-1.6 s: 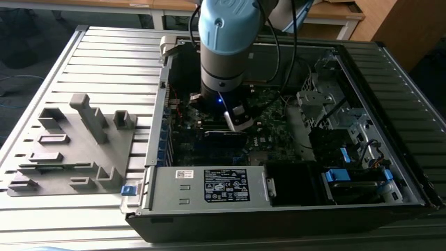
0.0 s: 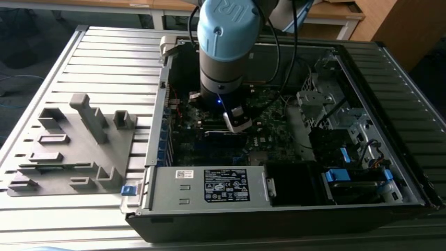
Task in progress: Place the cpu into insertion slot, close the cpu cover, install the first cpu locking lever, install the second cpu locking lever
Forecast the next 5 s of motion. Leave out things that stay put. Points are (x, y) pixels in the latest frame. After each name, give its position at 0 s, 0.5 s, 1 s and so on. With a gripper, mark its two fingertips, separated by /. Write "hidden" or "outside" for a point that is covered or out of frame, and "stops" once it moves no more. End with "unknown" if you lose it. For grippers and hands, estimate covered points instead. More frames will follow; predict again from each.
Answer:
gripper: (219, 113)/(219, 113) (219, 113)/(219, 113) (219, 110)/(219, 110) (220, 107)/(219, 107) (220, 103)/(220, 103) (220, 100)/(220, 100) (221, 104)/(221, 104) (223, 107)/(223, 107) (227, 107)/(227, 107) stops

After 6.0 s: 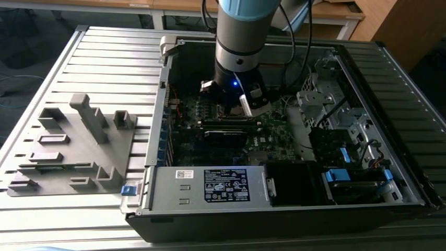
gripper: (230, 110)/(230, 110) (230, 110)/(230, 110) (230, 111)/(229, 111) (227, 113)/(227, 113) (225, 115)/(225, 115) stops

